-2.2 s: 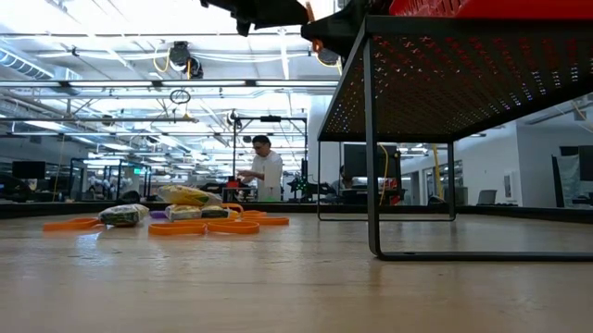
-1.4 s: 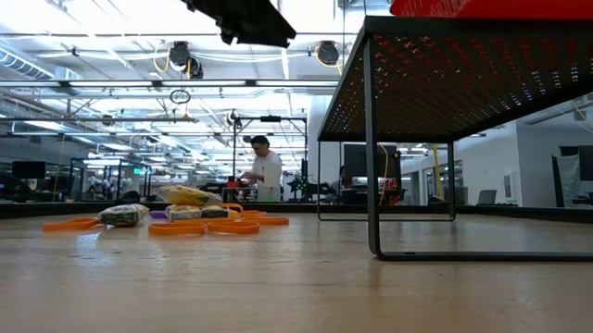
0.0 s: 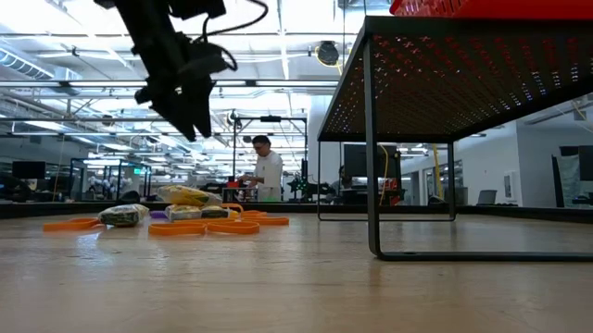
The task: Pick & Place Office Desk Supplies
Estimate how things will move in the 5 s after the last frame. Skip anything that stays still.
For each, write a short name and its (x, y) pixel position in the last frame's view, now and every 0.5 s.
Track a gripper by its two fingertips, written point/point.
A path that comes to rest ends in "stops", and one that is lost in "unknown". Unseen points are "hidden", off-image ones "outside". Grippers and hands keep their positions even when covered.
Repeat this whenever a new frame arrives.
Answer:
yellow snack packet: (188, 196) (188, 196) (188, 196) (188, 196) (191, 187) (224, 135) (271, 70) (309, 20) (311, 27) (309, 30) hidden
robot's left gripper: (196, 138)/(211, 135) (189, 170)/(208, 166) (183, 185)/(201, 182) (180, 196)/(198, 194) (180, 199)/(189, 199) (232, 121)/(235, 119) (294, 28)/(296, 24) (309, 18)/(311, 15) (305, 30)/(306, 31) (302, 30)/(304, 32) (301, 27)/(304, 27)
robot's right gripper: (392, 66)/(387, 78) (396, 73)/(391, 85) (393, 68)/(388, 80) (392, 67)/(387, 79) (390, 63)/(385, 76) (377, 39)/(374, 53) (345, 24)/(341, 42) (320, 13)/(315, 36) (314, 13)/(310, 42) (313, 25)/(311, 47) (313, 28)/(311, 39)

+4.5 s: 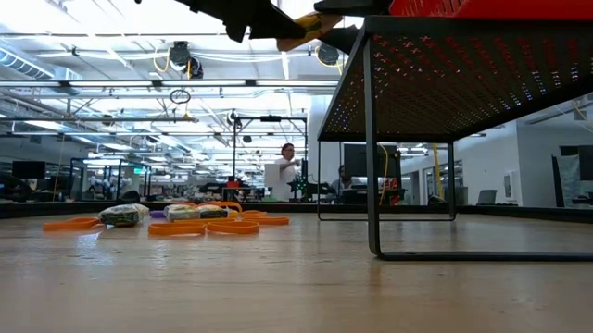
robot's left gripper: (302, 30)/(304, 32) (301, 27)/(304, 27) outside (268, 31)/(280, 25) (271, 35)/(278, 26) (271, 38)/(278, 28) (270, 46)/(278, 38) (233, 119)/(243, 117) (192, 171)/(207, 167) (171, 200)/(187, 200) (158, 208)/(175, 209)
robot's right gripper: (313, 25)/(311, 47) (313, 28)/(311, 39) outside/(330, 10) outside outside outside outside outside outside outside outside

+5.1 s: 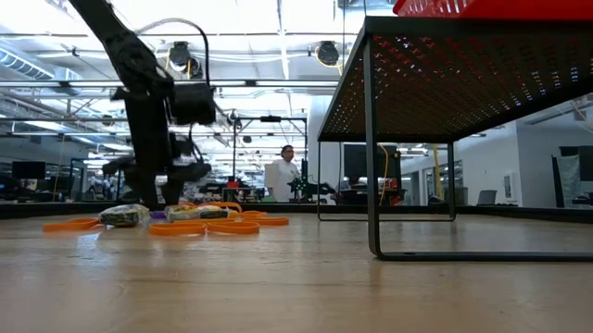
orange coil keychain: (183, 206) (185, 200) (207, 162) (249, 82) (282, 30) (306, 18) (317, 14) (318, 15) (324, 13) (334, 8) hidden
robot's left gripper: (156, 211)/(174, 213) (168, 219)/(178, 220) (196, 165)/(197, 165) (254, 80)/(255, 78) (276, 33)/(277, 31) (317, 13)/(319, 11) (316, 18)/(318, 16) (317, 18)/(318, 16) (316, 16)/(320, 11) (287, 2)/outside (278, 32)/(295, 19)
robot's right gripper: outside outside outside outside outside/(374, 6) (333, 14)/(331, 30) (320, 14)/(319, 31) (320, 18)/(319, 24) (319, 22)/(319, 23) outside (435, 4)/(433, 6)

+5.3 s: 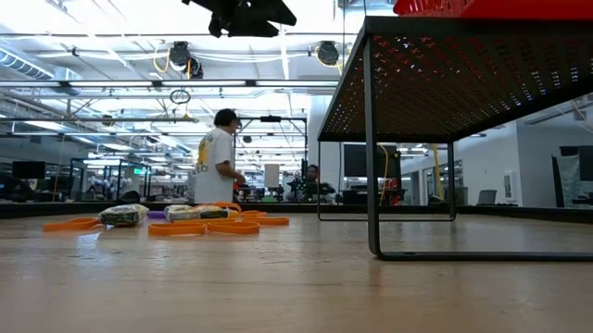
orange rubber wristband: (72, 224) (72, 224) (72, 224) (72, 224) (72, 224) (72, 224) (63, 222) (60, 223) (143, 153) (246, 60) (310, 3)
robot's left gripper: (278, 33)/(295, 20) (278, 34)/(295, 22) (243, 93)/(261, 88) (117, 159)/(136, 154) (57, 206)/(91, 208) (64, 227)/(99, 225) (62, 236)/(83, 236) (84, 231)/(85, 231) (158, 141)/(158, 141) (254, 35)/(254, 34) outside
robot's right gripper: outside/(432, 8) outside/(423, 19) outside/(423, 19) outside/(422, 19) outside/(422, 18) outside/(422, 18) outside/(422, 18) outside/(422, 18) outside/(422, 19) outside/(405, 8) outside/(356, 14)

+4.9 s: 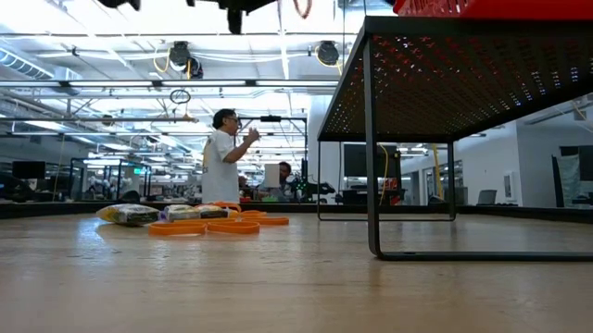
orange rubber wristband: (302, 3) (341, 6) (346, 14) (350, 19) hidden hidden hidden hidden hidden hidden hidden
robot's left gripper: outside outside outside outside outside (306, 22)/(317, 1) (292, 70)/(306, 52) (275, 78)/(289, 63) (216, 130)/(237, 127) (165, 197)/(192, 194) (169, 201)/(196, 199)
robot's right gripper: outside/(367, 5) (338, 4)/(332, 27) (335, 21)/(331, 36) (334, 30)/(334, 30) (342, 30)/(342, 30) (372, 55)/(372, 55) (381, 70)/(380, 73) (392, 45)/(387, 60) (412, 34)/(405, 50) (411, 42)/(405, 57) (411, 42)/(405, 57)

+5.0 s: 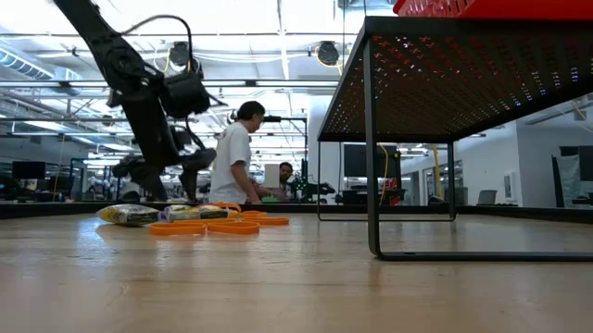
green coil keychain: hidden hidden hidden hidden (165, 209) (172, 196) (186, 170) (225, 93) (266, 29) (314, 19) (342, 15)
robot's left gripper: (169, 201)/(196, 199) (169, 224)/(193, 224) (184, 208)/(193, 208) (153, 205)/(174, 207) (157, 221)/(174, 224) (167, 223)/(168, 224) (193, 170)/(194, 170) (247, 86)/(248, 85) (274, 34)/(275, 33) (328, 25)/(328, 25) (351, 17)/(352, 17)
robot's right gripper: (411, 42)/(405, 57) (410, 42)/(405, 57) (410, 42)/(405, 57) (410, 43)/(404, 57) (409, 44)/(404, 58) (409, 44)/(404, 58) (408, 40)/(403, 55) (388, 42)/(384, 56) (366, 23)/(359, 39) (347, 5)/(339, 24) (341, 13)/(333, 31)

